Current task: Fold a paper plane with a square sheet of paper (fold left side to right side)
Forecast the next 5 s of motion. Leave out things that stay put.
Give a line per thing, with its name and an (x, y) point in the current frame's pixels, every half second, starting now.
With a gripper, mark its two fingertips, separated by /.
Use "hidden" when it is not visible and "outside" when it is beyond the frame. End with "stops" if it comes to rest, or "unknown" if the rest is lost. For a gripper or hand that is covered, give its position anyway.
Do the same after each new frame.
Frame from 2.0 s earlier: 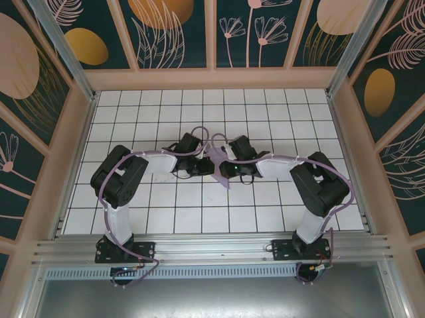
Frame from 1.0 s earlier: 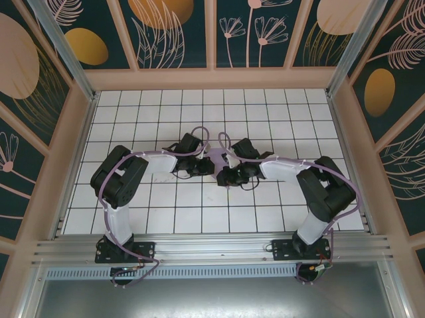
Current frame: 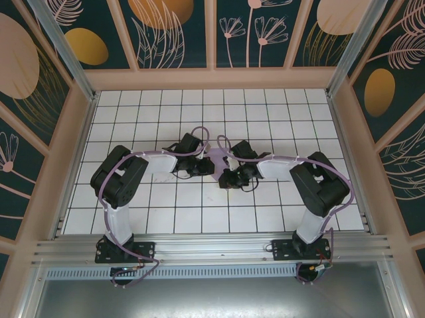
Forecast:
robot's left gripper: (211, 171)/(213, 171) (211, 171)/(213, 171) (211, 171)/(213, 171) (210, 170)/(214, 170) (215, 171)/(217, 171) (218, 180)/(220, 180) (216, 178)/(218, 178) (214, 176)/(216, 176) (206, 170)/(207, 170) (196, 162)/(199, 162) (193, 167)/(203, 164)
robot's right gripper: (221, 186)/(223, 186) (226, 191)/(226, 191) (224, 185)/(224, 185) (226, 184)/(226, 184) (226, 184)/(226, 184) (227, 184)/(227, 184) (227, 185)/(227, 185) (227, 185)/(227, 185) (227, 185)/(227, 185) (227, 183)/(229, 184) (224, 167)/(238, 167)

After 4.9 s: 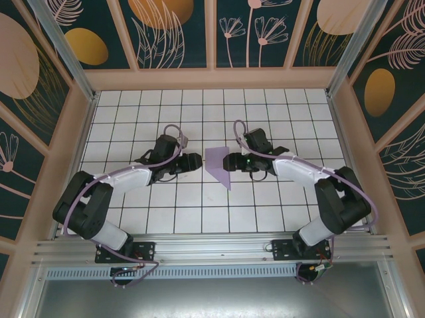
robot's left gripper: (192, 163)/(202, 161) (200, 172)/(209, 169) (203, 172)/(213, 168) (209, 168)/(216, 166) (212, 163)/(217, 162) (216, 157)/(219, 156) (216, 158)/(220, 156) (210, 156)/(219, 153) (205, 157)/(212, 155) (210, 166)/(218, 163) (212, 166)/(220, 163)
robot's right gripper: (225, 165)/(239, 165) (229, 171)/(230, 171) (232, 169)/(233, 169) (233, 168)/(233, 168) (231, 161)/(241, 160) (224, 177)/(233, 174) (225, 177)/(231, 176) (226, 177)/(228, 176) (223, 179)/(224, 178) stops

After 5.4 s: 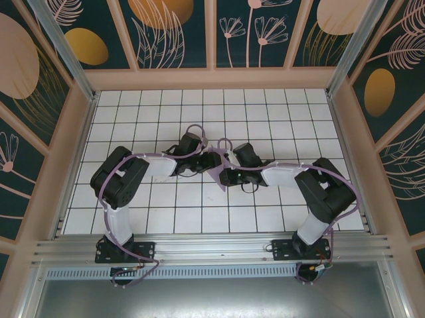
robot's left gripper: (213, 166)/(221, 162) (213, 166)/(221, 162) (213, 165)/(221, 162) (213, 165)/(221, 162) (213, 166)/(221, 162) (213, 165)/(221, 162) (213, 165)/(221, 162) (213, 165)/(221, 162) (213, 165)/(221, 162) (212, 165)/(221, 162) (215, 153)/(222, 151)
robot's right gripper: (221, 179)/(224, 179) (228, 161)/(232, 161) (224, 161)/(228, 162) (223, 161)/(225, 162) (227, 162)/(227, 162) stops

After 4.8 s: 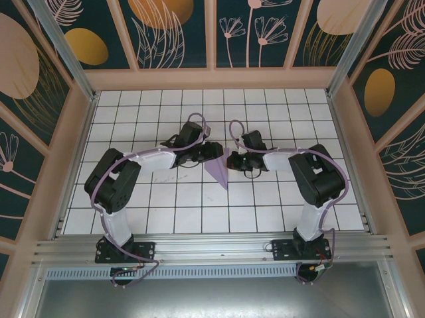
robot's left gripper: (215, 155)/(222, 152) (218, 149)/(223, 147) (222, 153)/(225, 152) (221, 156)/(224, 155) (216, 161)/(220, 160) stops
robot's right gripper: (228, 165)/(228, 165) (227, 165)/(227, 165) (227, 165)/(227, 165) (227, 165)/(227, 165) (227, 165)/(227, 165) (226, 164)/(227, 164) (230, 151)/(233, 152) (220, 175)/(220, 175) (221, 179)/(221, 179) (221, 182)/(222, 182) (222, 184)/(222, 184)

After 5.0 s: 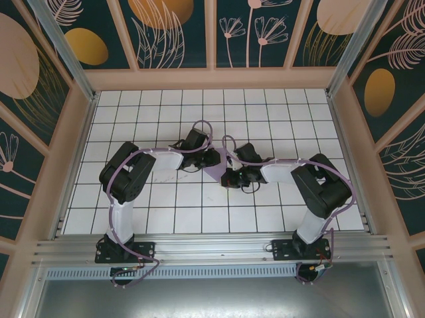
robot's right gripper: (222, 184)/(222, 184) (222, 183)/(222, 183) (217, 172)/(217, 172) (217, 172)/(217, 172) (220, 177)/(220, 177) (222, 180)/(222, 180) (224, 182)/(224, 182) (228, 188)/(228, 188) (228, 181)/(228, 181) (224, 174)/(224, 174) (225, 176)/(225, 176)

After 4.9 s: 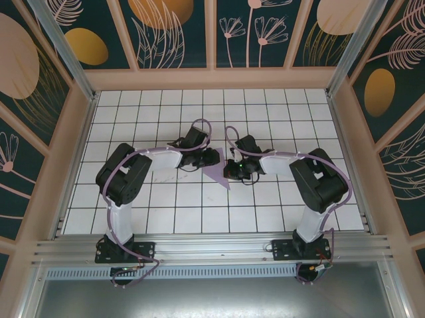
robot's left gripper: (212, 161)/(218, 159) (219, 163)/(221, 163) (218, 168)/(220, 167) (215, 165)/(217, 164) (210, 156)/(212, 156) (202, 142)/(204, 142) (184, 135)/(191, 133) (199, 158)/(206, 156) (199, 157)/(207, 154) (203, 159)/(211, 155) (212, 151)/(216, 149)
robot's right gripper: (225, 176)/(225, 176) (225, 176)/(225, 176) (225, 176)/(225, 176) (225, 176)/(225, 176) (224, 175)/(224, 175) (224, 175)/(224, 175) (220, 165)/(226, 166) (227, 157)/(237, 158) (220, 162)/(223, 163) (225, 163)/(225, 163) (225, 163)/(226, 163)

